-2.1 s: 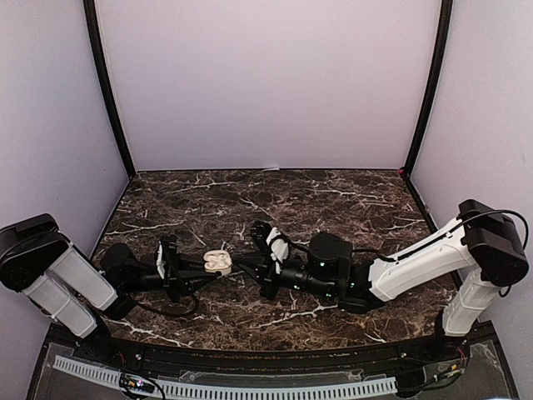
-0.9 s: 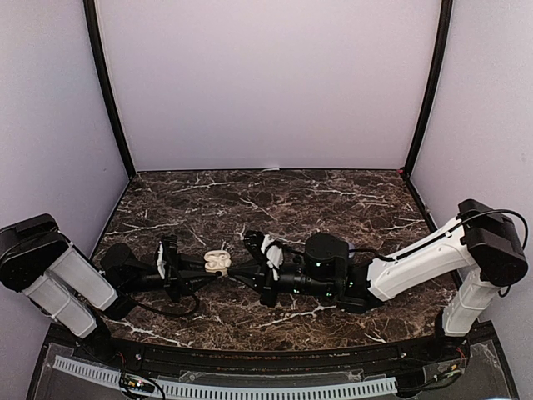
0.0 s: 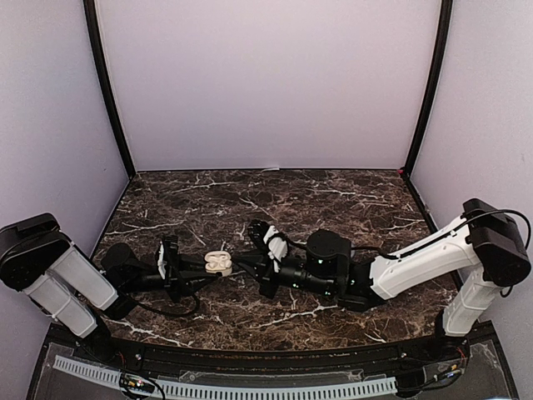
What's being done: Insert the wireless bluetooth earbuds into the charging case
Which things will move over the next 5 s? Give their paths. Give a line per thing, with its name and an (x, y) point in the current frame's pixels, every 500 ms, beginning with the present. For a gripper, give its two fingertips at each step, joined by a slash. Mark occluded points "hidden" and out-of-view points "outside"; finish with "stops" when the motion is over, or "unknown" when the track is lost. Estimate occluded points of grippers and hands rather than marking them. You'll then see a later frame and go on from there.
white earbud charging case: (218, 263) (218, 266) (218, 264) (219, 264) (222, 271) (232, 277) (244, 269) (250, 251) (248, 228) (242, 220) (240, 218)
robot's left gripper: (216, 267)/(216, 275) (216, 268)/(216, 276) (216, 268)/(216, 276) (217, 268)/(217, 276) (221, 274)/(220, 282) (229, 278)/(228, 285) (239, 275)/(240, 280) (255, 245)/(258, 247) (244, 233)/(248, 232) (236, 223)/(240, 222) (232, 223)/(242, 218)
robot's right gripper: (233, 259)/(233, 259) (230, 264)/(230, 264) (228, 271)/(228, 271) (247, 258)/(247, 258) (230, 272)/(230, 272) (236, 262)/(236, 262) (280, 257)/(280, 257) (316, 248)/(316, 247) (334, 242)/(335, 241) (346, 236)/(348, 235) (359, 230)/(370, 228)

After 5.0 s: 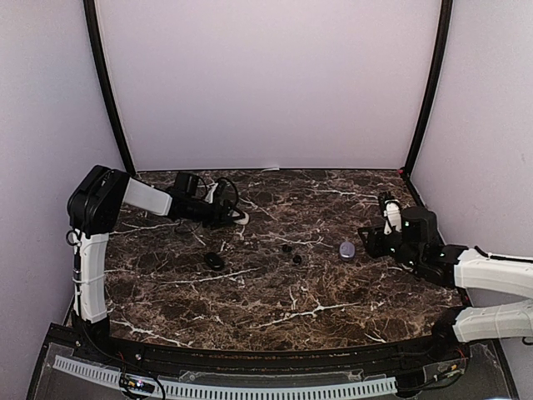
robot's left gripper: (232, 223)/(242, 217) (213, 226)/(231, 220) (187, 219)/(208, 214) (172, 213)/(192, 209) (165, 208)/(185, 204) (163, 215)/(183, 210) (176, 239)/(194, 235) (187, 260)/(208, 257) (192, 258)/(215, 263) (196, 257)/(219, 266) (198, 260)/(222, 269)
robot's right gripper: (360, 229)/(372, 227) (379, 216)/(403, 216) (391, 221)/(415, 217) (395, 209)/(423, 208) (395, 209)/(423, 207) (395, 209)/(423, 207) (395, 209)/(423, 207) (395, 209)/(423, 207) (399, 188)/(426, 190) (395, 191)/(418, 199) (394, 187)/(416, 197)

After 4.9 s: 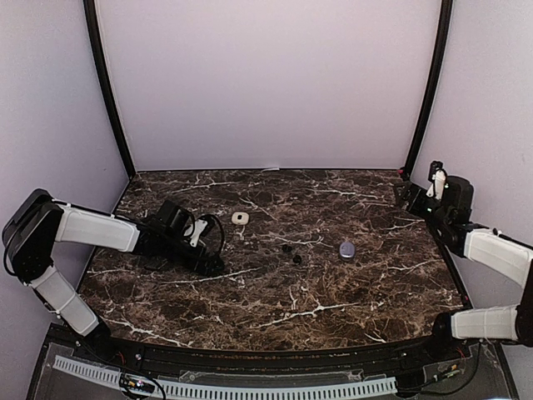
black earbud charging case: (214, 261) (214, 261) (214, 261) hidden hidden hidden (228, 260) (239, 266) (244, 271) (245, 273) (249, 271)
robot's left gripper: (199, 259)/(222, 268) (195, 262)/(219, 272) (199, 258)/(222, 269) (203, 259)/(226, 274) (201, 259)/(224, 276) (205, 258)/(223, 271) (215, 248)/(230, 264) (236, 257)/(243, 282) (242, 259)/(247, 288) (242, 259)/(247, 288) (240, 253)/(249, 292)
robot's right gripper: (395, 186)/(417, 196) (390, 194)/(410, 208) (383, 195)/(402, 208) (380, 198)/(400, 210) (379, 198)/(398, 210) (376, 199)/(396, 209) (342, 200)/(358, 205) (280, 243)/(294, 242) (244, 272)/(256, 269) (243, 273)/(250, 272) (246, 273)/(250, 272)

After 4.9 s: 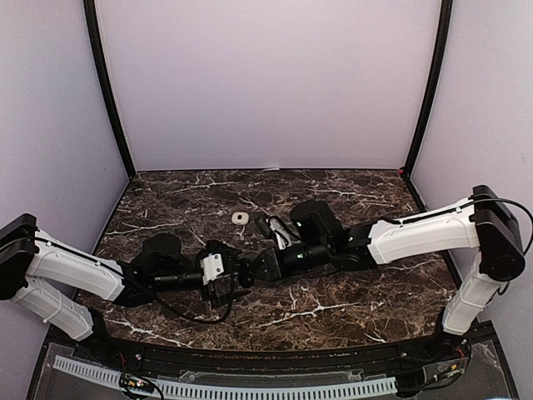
black earbud charging case: (247, 273) (257, 264) (255, 266) (251, 273) (250, 276) (250, 277) (251, 277) (250, 276) (246, 262) (240, 251) (239, 253)
robot's left gripper: (240, 252)/(249, 292) (238, 256)/(249, 291) (248, 268)/(246, 288) (252, 274)/(246, 289) (252, 279)/(249, 285) (252, 279)/(249, 285) (251, 277)/(248, 283) (249, 277)/(247, 284) (244, 265)/(243, 272) (238, 253)/(237, 260) (240, 257)/(239, 263)
robot's right gripper: (247, 273)/(251, 272) (259, 265)/(263, 264) (259, 268)/(261, 264) (255, 276)/(256, 272) (253, 280)/(254, 274) (255, 279)/(258, 270) (262, 272)/(267, 261) (276, 259)/(284, 248) (267, 272)/(275, 257) (261, 263)/(267, 251) (250, 257)/(254, 248)

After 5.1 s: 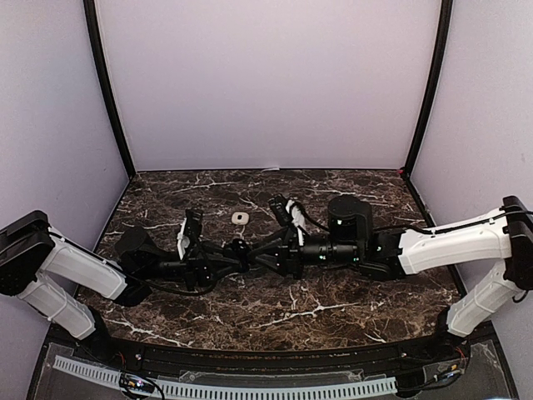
black earbud charging case: (239, 254) (244, 257) (254, 260) (260, 258) (261, 259) (260, 260) (259, 260) (259, 260) (259, 260) (254, 252) (236, 243)
robot's left gripper: (240, 257)/(239, 264) (241, 256)/(238, 269) (242, 256)/(238, 281) (249, 258)/(248, 274) (247, 263)/(248, 272) (254, 264)/(255, 270) (253, 263)/(256, 272) (255, 264)/(257, 270) (257, 263)/(258, 266) (252, 260)/(253, 263) (231, 249)/(232, 253)
robot's right gripper: (249, 257)/(253, 249) (248, 257)/(249, 256) (263, 259)/(263, 258) (270, 252)/(270, 252) (273, 250)/(273, 250) (268, 250)/(268, 250) (267, 250)/(267, 250) (267, 250)/(267, 250) (268, 249)/(268, 249) (270, 260)/(279, 238) (311, 231)/(328, 215)

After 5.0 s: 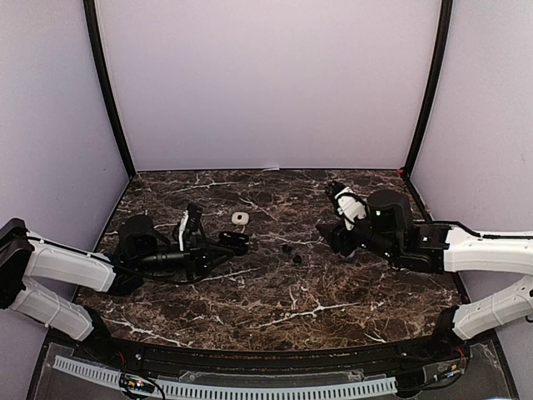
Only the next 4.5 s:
black earbud charging case: (235, 242) (244, 252) (269, 259) (275, 251) (260, 243) (266, 247) (272, 250) (280, 251) stops
robot's left gripper: (230, 249)/(232, 254) (238, 258)/(239, 263) (266, 264)/(266, 269) (269, 257)/(270, 263) (256, 249)/(257, 254) (262, 251)/(263, 256) (265, 256)/(266, 261) (279, 254)/(280, 260) stops
robot's right gripper: (317, 226)/(335, 212) (364, 204)/(390, 199) (369, 216)/(393, 207) (355, 230)/(379, 216) (343, 242)/(365, 226) (388, 214)/(406, 209) (390, 214)/(414, 209) (392, 210)/(419, 207) stops

